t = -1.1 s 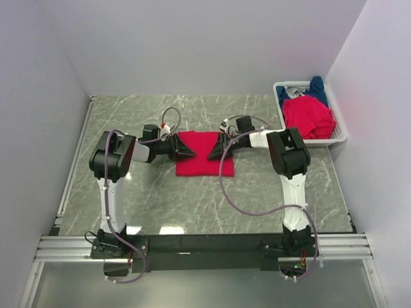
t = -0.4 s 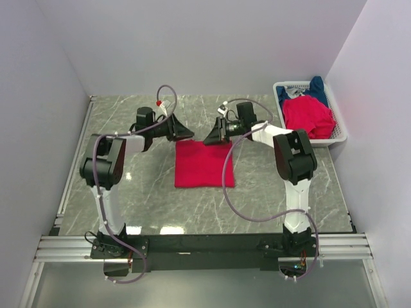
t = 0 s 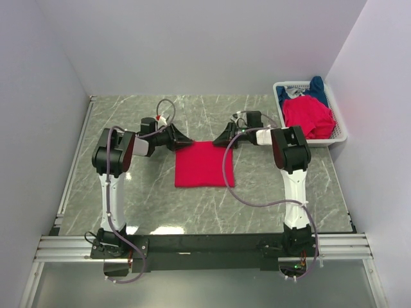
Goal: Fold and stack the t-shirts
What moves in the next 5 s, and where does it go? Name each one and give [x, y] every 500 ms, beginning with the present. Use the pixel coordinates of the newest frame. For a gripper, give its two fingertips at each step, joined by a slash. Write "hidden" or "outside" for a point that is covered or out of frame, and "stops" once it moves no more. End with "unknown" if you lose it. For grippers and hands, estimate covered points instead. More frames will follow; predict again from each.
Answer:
folded red t-shirt: [204, 164] [204, 164] [204, 164] [195, 159] [154, 145] [119, 137] [108, 134] [116, 137] [119, 140] [119, 139] [119, 134]
robot's left gripper: [191, 144]/[192, 142] [167, 128]/[178, 122] [190, 146]/[210, 147] [187, 162]/[207, 163] [134, 147]/[153, 143] [88, 135]/[108, 136] [93, 130]/[111, 137] [105, 128]/[121, 138] [107, 143]/[126, 145] [114, 166]/[134, 164] [112, 155]/[132, 154]
robot's right gripper: [213, 144]/[214, 145] [220, 125]/[226, 131] [239, 128]/[250, 131] [249, 140]/[261, 144] [251, 140]/[263, 144] [253, 140]/[264, 144] [252, 138]/[264, 142] [253, 136]/[265, 140] stops

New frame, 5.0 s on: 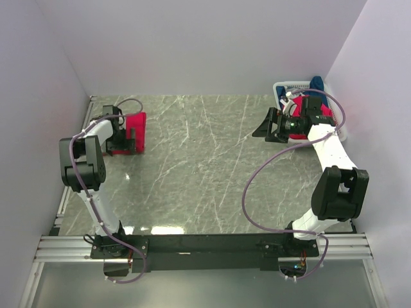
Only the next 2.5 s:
folded red t-shirt: [119, 134] [120, 125] [119, 119] [119, 114] [119, 110] [119, 110]
robot's left gripper: [112, 155]/[132, 154] [108, 144]/[127, 145] [108, 136]/[127, 138] [108, 130]/[127, 132] [109, 125]/[128, 127] [107, 125]/[126, 128]

